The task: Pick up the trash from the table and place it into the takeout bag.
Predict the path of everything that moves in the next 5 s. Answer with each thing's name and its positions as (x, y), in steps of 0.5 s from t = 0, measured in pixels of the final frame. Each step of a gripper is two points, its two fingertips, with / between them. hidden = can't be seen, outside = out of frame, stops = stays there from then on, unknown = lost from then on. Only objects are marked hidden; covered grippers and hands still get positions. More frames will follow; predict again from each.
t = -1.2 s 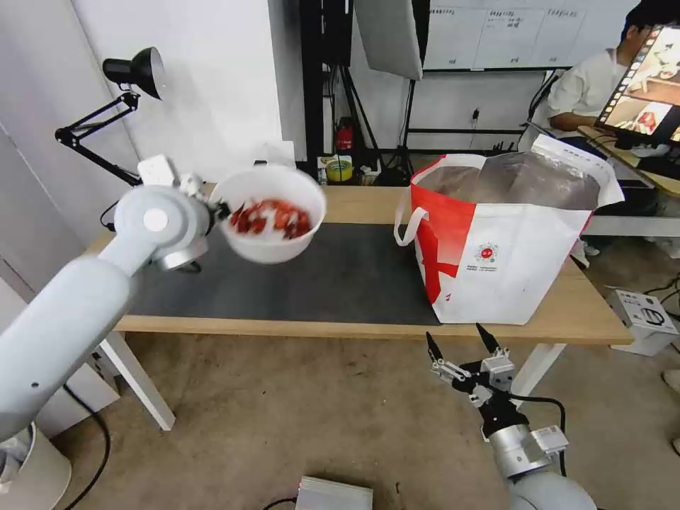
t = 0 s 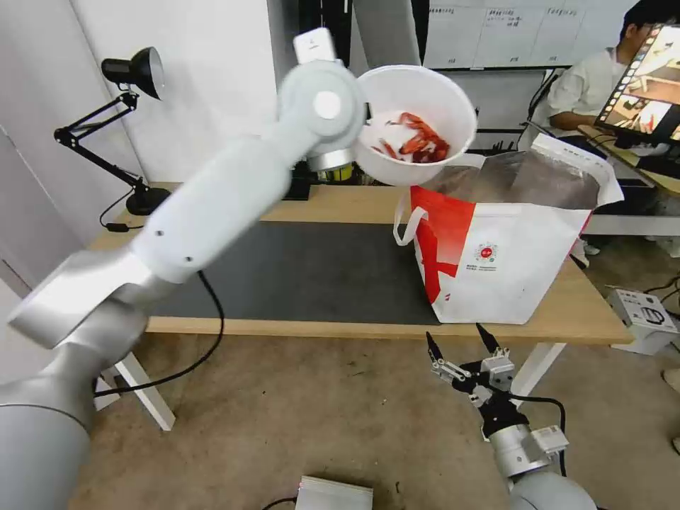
white plastic bowl with crayfish shells: (414, 125) (445, 129) (475, 133) (497, 146) (506, 174) (506, 192) hidden hidden hidden hidden hidden
robot's left gripper: (350, 120)/(350, 120) (403, 115)/(403, 115) (427, 106)/(427, 106) (442, 118)/(443, 118) (457, 146)/(457, 146) (455, 163)/(458, 164) (435, 149)/(464, 159) (362, 138)/(413, 146) (271, 190)/(315, 187) (207, 231)/(248, 232) (176, 264)/(217, 262)

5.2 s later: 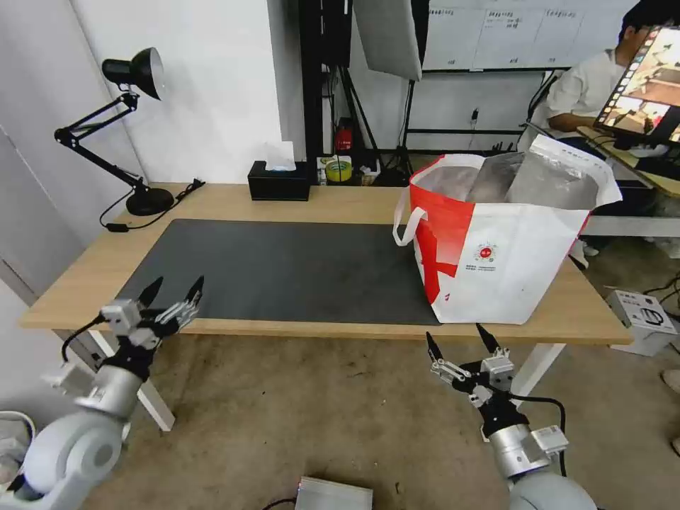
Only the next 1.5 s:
robot's left gripper: (162, 278)/(204, 276) (137, 312)/(184, 308) (151, 326)/(198, 324) (153, 323)/(200, 323)

